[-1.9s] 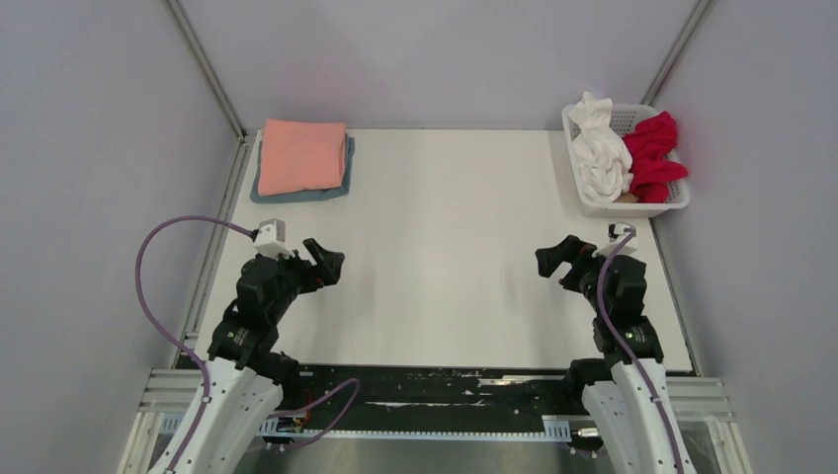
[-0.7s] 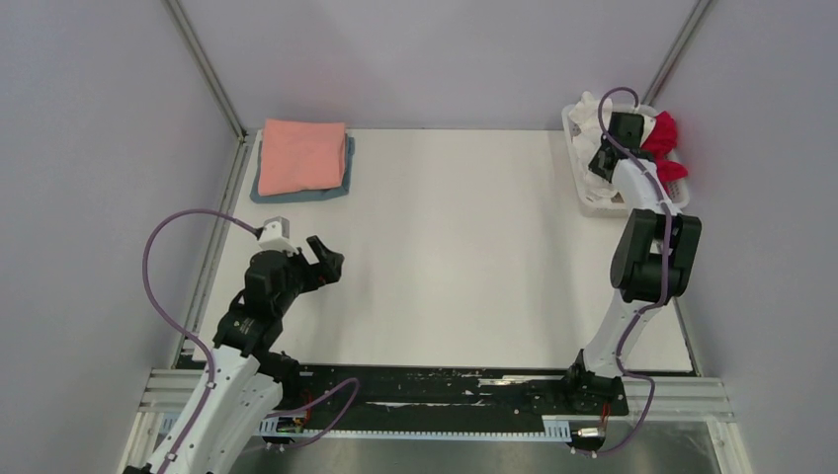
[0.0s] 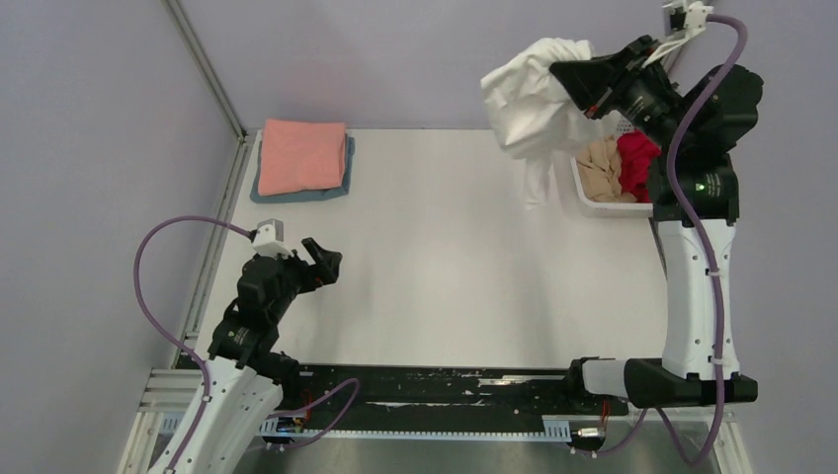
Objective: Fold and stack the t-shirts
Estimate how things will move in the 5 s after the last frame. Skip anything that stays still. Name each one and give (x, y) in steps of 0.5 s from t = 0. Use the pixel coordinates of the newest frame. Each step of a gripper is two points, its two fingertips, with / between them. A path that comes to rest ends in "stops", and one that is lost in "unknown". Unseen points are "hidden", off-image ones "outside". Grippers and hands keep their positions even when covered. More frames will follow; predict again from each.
white t-shirt: (540, 109) (489, 215) (470, 255) (470, 255) (470, 255) (467, 260) (445, 274) (438, 277) (435, 255) (436, 223) (440, 213)
robot's left gripper: (307, 262)/(339, 253) (300, 264)/(332, 253) (314, 266)/(345, 254) (382, 228)/(407, 216) (411, 218)/(427, 205) (418, 227)/(418, 227) (363, 259)/(363, 259) (351, 265)/(351, 265) (330, 233)/(330, 233) (279, 154)/(279, 154) (179, 156)/(179, 156)
robot's right gripper: (556, 64)/(558, 63) (485, 195)/(489, 194) (527, 231)/(564, 242) (529, 243)/(565, 251) (518, 249)/(553, 253) (501, 276)/(536, 279) (489, 304)/(525, 307) (489, 293)/(515, 295) (514, 239)/(515, 240) (568, 141)/(569, 141) (647, 146)/(648, 146)

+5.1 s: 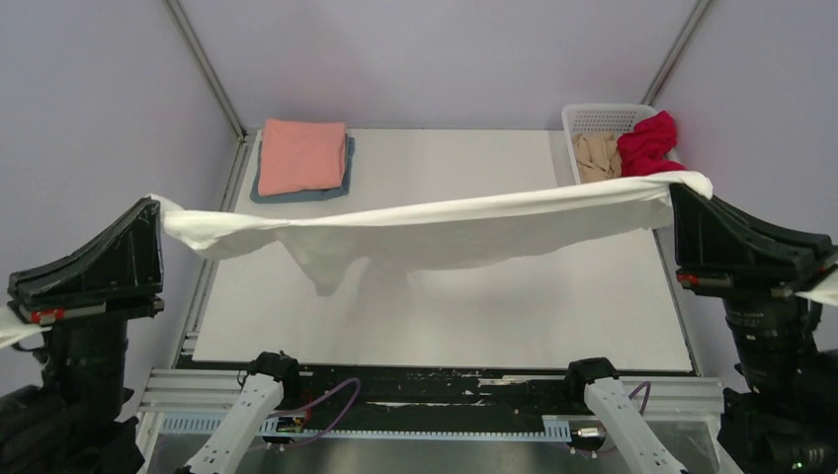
white t-shirt: (439, 232) (448, 285) (460, 283) (465, 289) (465, 289) (462, 279) (454, 253) (452, 246) stops
robot's left gripper: (152, 190)/(152, 190) (224, 106)/(224, 106) (353, 144)/(373, 143) (354, 152)/(385, 148) (383, 226)/(414, 223) (369, 225)/(400, 219) (366, 194)/(395, 186) (364, 191)/(395, 185) (378, 312)/(414, 325) (376, 370)/(405, 384) (380, 363)/(380, 363)
robot's right gripper: (680, 175)/(681, 174) (662, 148)/(663, 148) (567, 197)/(580, 204) (545, 179)/(581, 195) (515, 222)/(549, 234) (512, 223)/(544, 235) (509, 193)/(541, 204) (510, 194)/(545, 204) (543, 228)/(578, 247) (556, 234)/(590, 257) (573, 259)/(600, 289)

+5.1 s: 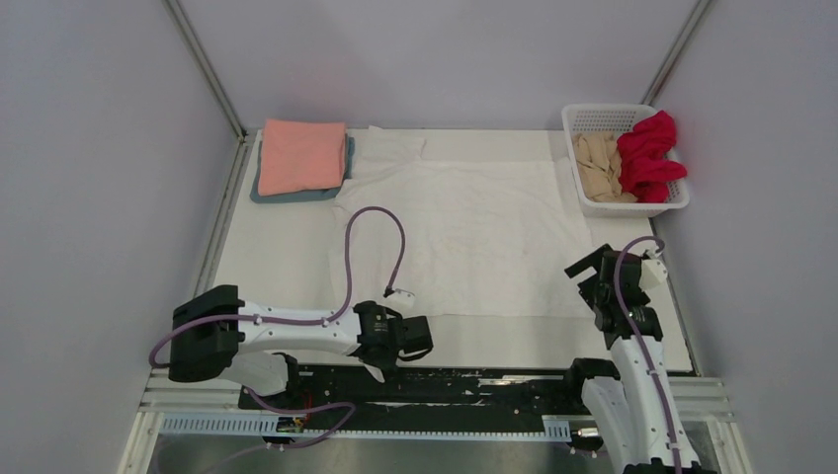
white t-shirt: (452, 246) (454, 242) (455, 239) (456, 235) (455, 228) (454, 219) (454, 216) (454, 215) (454, 215) (452, 217) (446, 222)
robot's left gripper: (380, 359)/(380, 359) (378, 345)/(378, 345) (378, 335)/(378, 335) (378, 320)/(378, 320) (374, 280)/(374, 280) (371, 238)/(371, 238) (371, 222)/(371, 222) (351, 197)/(380, 205) (342, 190)/(377, 192) (364, 226)/(396, 224) (364, 235)/(396, 232)
robot's right gripper: (574, 268)/(599, 301) (569, 293)/(588, 326) (576, 296)/(583, 311) (577, 296)/(577, 297) (571, 265)/(572, 265) (567, 238)/(568, 238) (568, 226)/(569, 227) (564, 212)/(574, 221) (539, 194)/(570, 215) (498, 234)/(530, 246) (498, 242)/(530, 254)

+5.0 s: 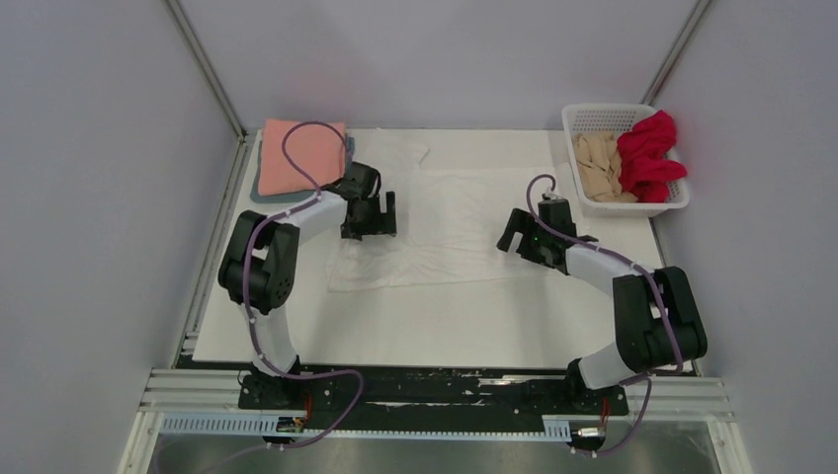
white t-shirt: (445, 223) (440, 283) (442, 293) stops
robot's left gripper: (363, 239)/(395, 236) (353, 310)/(389, 308) (343, 320)/(379, 318) (350, 297)/(386, 295) (349, 254)/(386, 252) (380, 170)/(412, 167) (390, 185)/(414, 185) (391, 190)/(402, 191) (397, 194)/(397, 194) (388, 193)/(388, 193) (387, 208)/(387, 208)
robot's right gripper: (498, 245)/(530, 256) (494, 311)/(528, 324) (500, 329)/(535, 346) (502, 328)/(535, 346) (513, 277)/(548, 294) (533, 237)/(568, 258) (534, 236)/(567, 256) (535, 236)/(568, 257) (539, 238)/(573, 259) (552, 214)/(583, 235) (554, 222)/(582, 239)

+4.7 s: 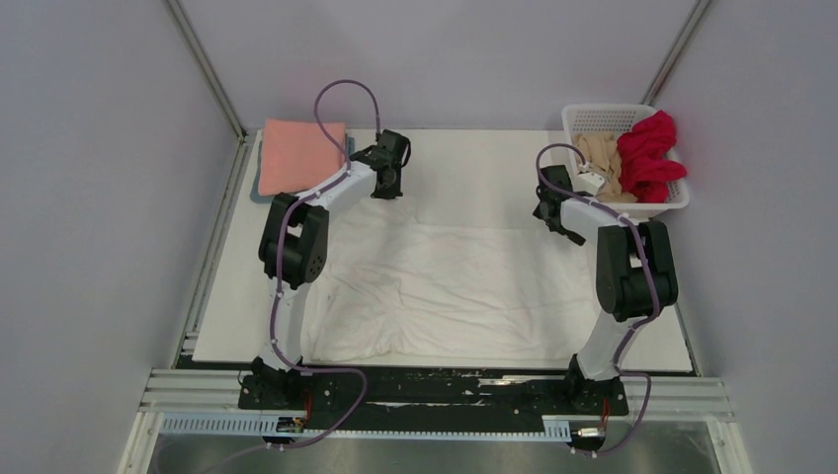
white t-shirt: (441, 289) (445, 291) (446, 292) (446, 292) (446, 292) (446, 292) (448, 292) (453, 296) (455, 305) (456, 310) (456, 313)
robot's left gripper: (389, 196)/(389, 196) (386, 206)/(386, 206) (382, 209)/(382, 209) (382, 207)/(382, 207) (384, 207)/(384, 207) (383, 210)/(383, 210) (381, 214)/(381, 214) (375, 236)/(375, 236) (364, 264)/(364, 264) (350, 279)/(350, 279) (349, 309)/(349, 309)
robot's right gripper: (553, 218)/(582, 236) (557, 225)/(581, 240) (570, 233)/(580, 238) (564, 220)/(576, 228) (559, 221)/(573, 230) (571, 234)/(579, 239) (575, 236)/(576, 236) (574, 244)/(575, 245) (575, 255)/(576, 256) (577, 258)/(578, 258) (576, 273)/(579, 275)

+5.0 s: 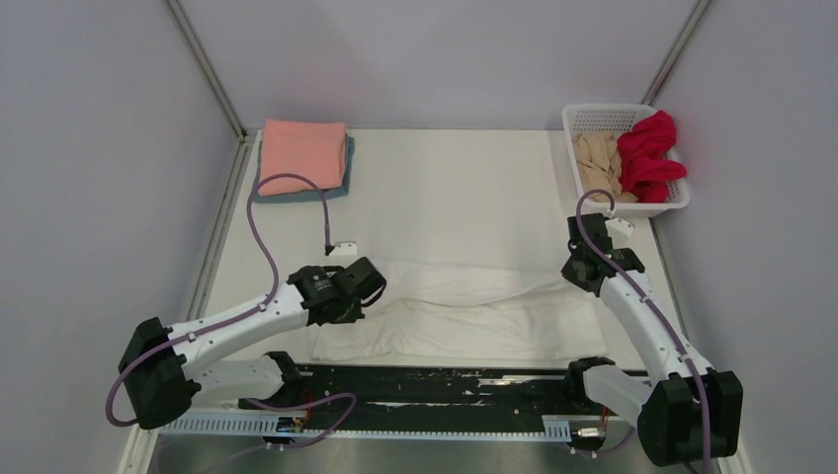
white t-shirt: (456, 313) (456, 313) (456, 313) (456, 296) (452, 273) (443, 262) (429, 245) (422, 237) stops
robot's left gripper: (348, 312)/(348, 312) (338, 338)/(375, 337) (359, 294)/(393, 285) (380, 262)/(411, 250) (410, 192)/(437, 186) (430, 176)/(450, 163) (428, 155)/(444, 137) (406, 135)/(427, 118) (386, 223)/(420, 217) (368, 336)/(402, 333) (395, 338)/(397, 338)
robot's right gripper: (576, 275)/(580, 278) (569, 267)/(604, 294) (516, 268)/(549, 285) (511, 272)/(542, 289) (483, 296)/(510, 308) (443, 326)/(468, 333) (409, 304)/(436, 311) (446, 302)/(475, 305) (455, 332)/(487, 331) (443, 335)/(473, 330) (449, 332)/(467, 329)

